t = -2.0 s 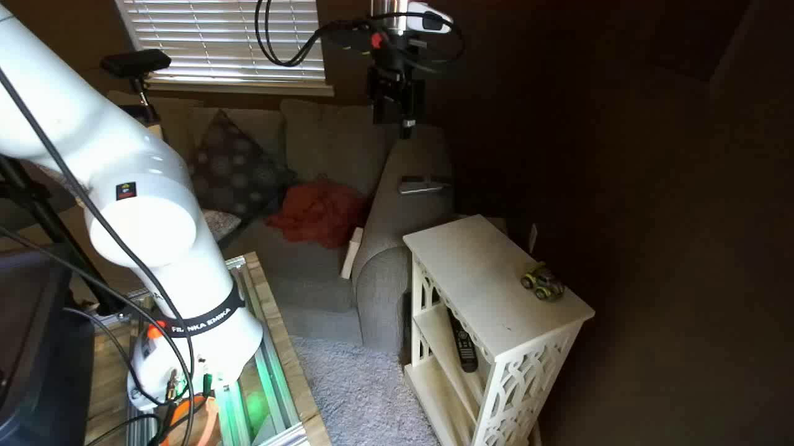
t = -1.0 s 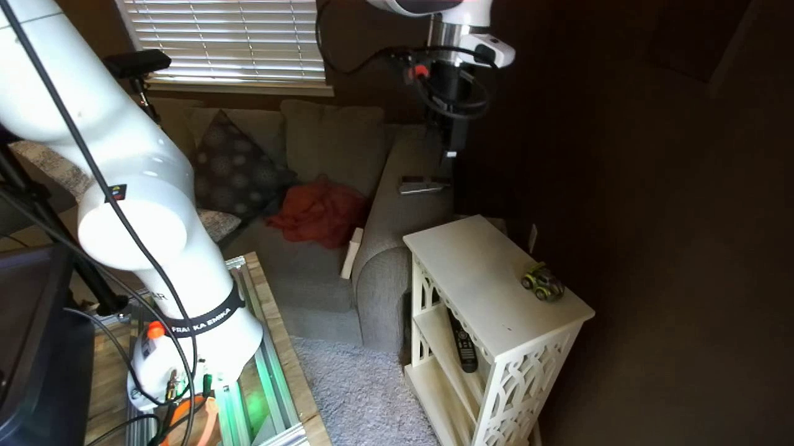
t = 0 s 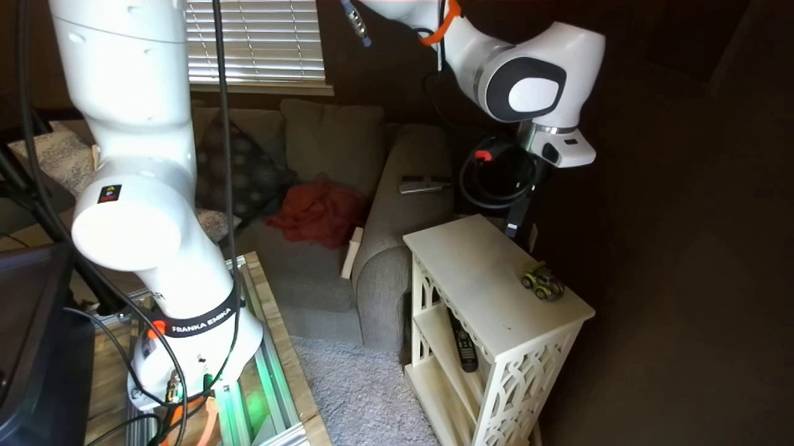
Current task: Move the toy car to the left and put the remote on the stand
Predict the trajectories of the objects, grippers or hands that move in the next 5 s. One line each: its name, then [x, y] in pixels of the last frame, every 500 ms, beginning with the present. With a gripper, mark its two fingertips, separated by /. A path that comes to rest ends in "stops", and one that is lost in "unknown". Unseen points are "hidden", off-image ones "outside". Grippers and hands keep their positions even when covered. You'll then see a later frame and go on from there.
green toy car: [542, 282] [542, 282] [542, 282] [542, 282] [542, 282] [543, 280] [521, 258] [488, 240] [478, 232] [468, 227] [465, 222]
gripper: [509, 234]/[516, 212] [510, 234]/[520, 213] [521, 246]/[542, 229] [531, 271]/[555, 256] [539, 289]/[557, 278] [543, 287]/[557, 279] [521, 263]/[531, 254] [492, 245]/[494, 236] [483, 234]/[480, 224] [476, 233]/[472, 222] [472, 223]/[463, 214]

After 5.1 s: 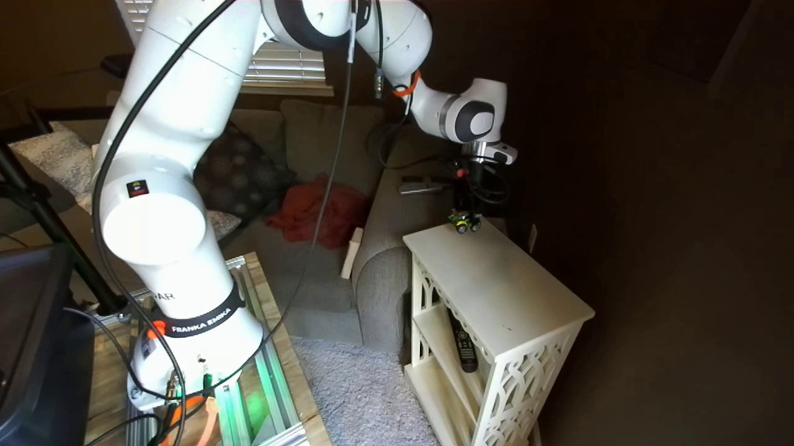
gripper: [473, 223]/[464, 214] [477, 227]/[465, 218] [470, 210]/[451, 198] [432, 172]/[409, 164] [423, 168]/[399, 160] [418, 171]/[400, 158] [425, 189]/[415, 174] [423, 190]/[418, 174] [420, 195]/[418, 180] stops

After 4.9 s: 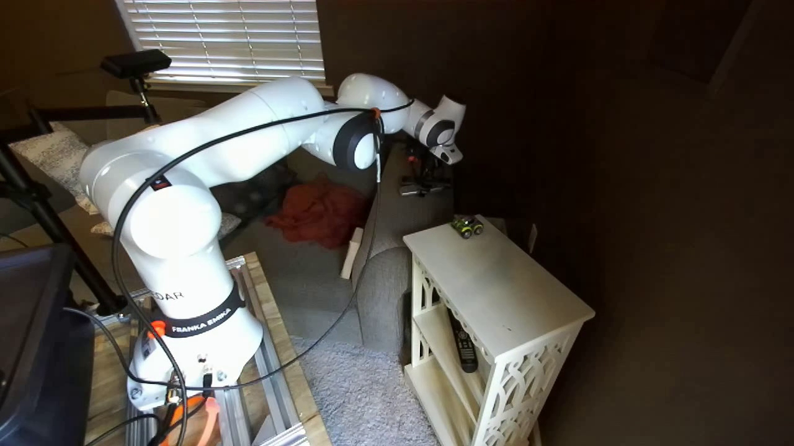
gray remote control: [421, 188] [421, 188] [423, 190] [422, 190] [426, 183] [438, 162] [449, 162] [459, 192] [469, 225] [478, 265] [486, 294]
gripper: [420, 196]/[420, 184] [419, 195]/[418, 183] [419, 198]/[418, 187] [421, 202]/[420, 195] [418, 188]/[414, 183] [440, 155]/[432, 150] [453, 166]/[442, 160] [463, 193]/[450, 185] [469, 240]/[455, 230] [477, 298]/[463, 286] [489, 307]/[475, 295]

